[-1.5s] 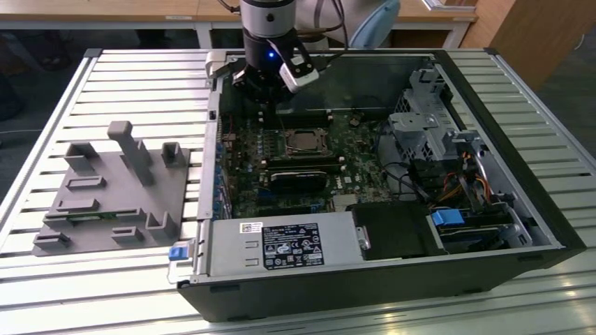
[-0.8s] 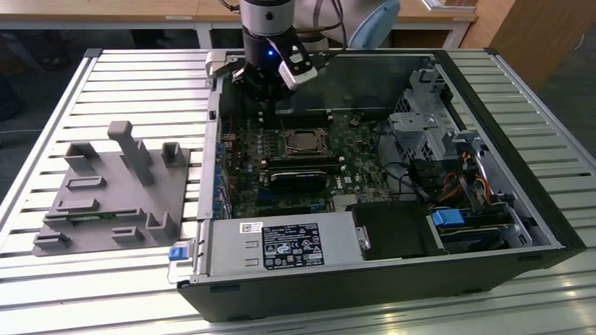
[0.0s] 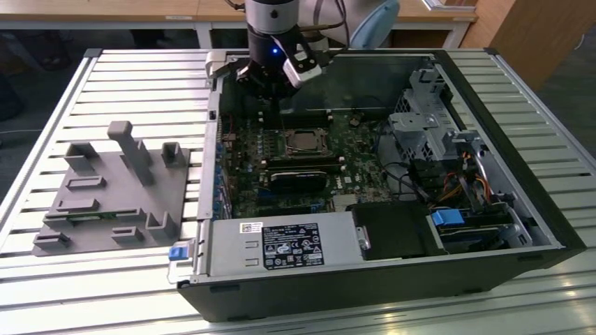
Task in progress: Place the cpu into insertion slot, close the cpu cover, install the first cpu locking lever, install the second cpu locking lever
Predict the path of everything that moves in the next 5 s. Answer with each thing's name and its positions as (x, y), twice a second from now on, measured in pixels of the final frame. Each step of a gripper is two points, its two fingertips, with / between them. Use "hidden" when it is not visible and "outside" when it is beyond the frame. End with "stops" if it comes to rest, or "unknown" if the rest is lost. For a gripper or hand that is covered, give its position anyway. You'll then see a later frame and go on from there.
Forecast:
metal CPU locking lever: (282, 116) (287, 118) (292, 120) (296, 121) stops
gripper: (275, 120)/(275, 120) (281, 119)/(280, 119) (288, 120)/(288, 120) (297, 120)/(297, 120) (298, 120)/(298, 120) (299, 120)/(298, 120) (300, 121)/(299, 121) (301, 121)/(301, 121) (304, 121)/(304, 121) stops

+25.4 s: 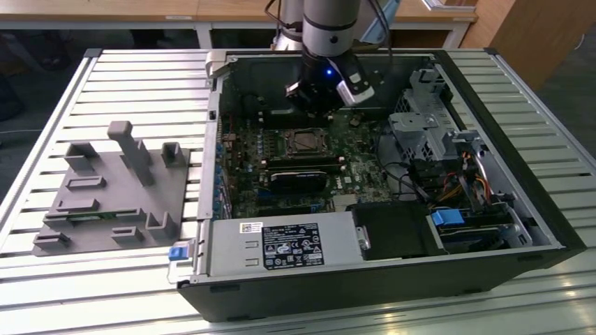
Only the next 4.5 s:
gripper: (317, 131)/(317, 131) (318, 136)/(318, 136) (318, 139)/(318, 139) (319, 142)/(318, 142) (320, 145)/(319, 146) (320, 148)/(320, 148) (321, 151)/(320, 151) (319, 154)/(319, 154) (311, 155)/(311, 155) (304, 156)/(303, 156)

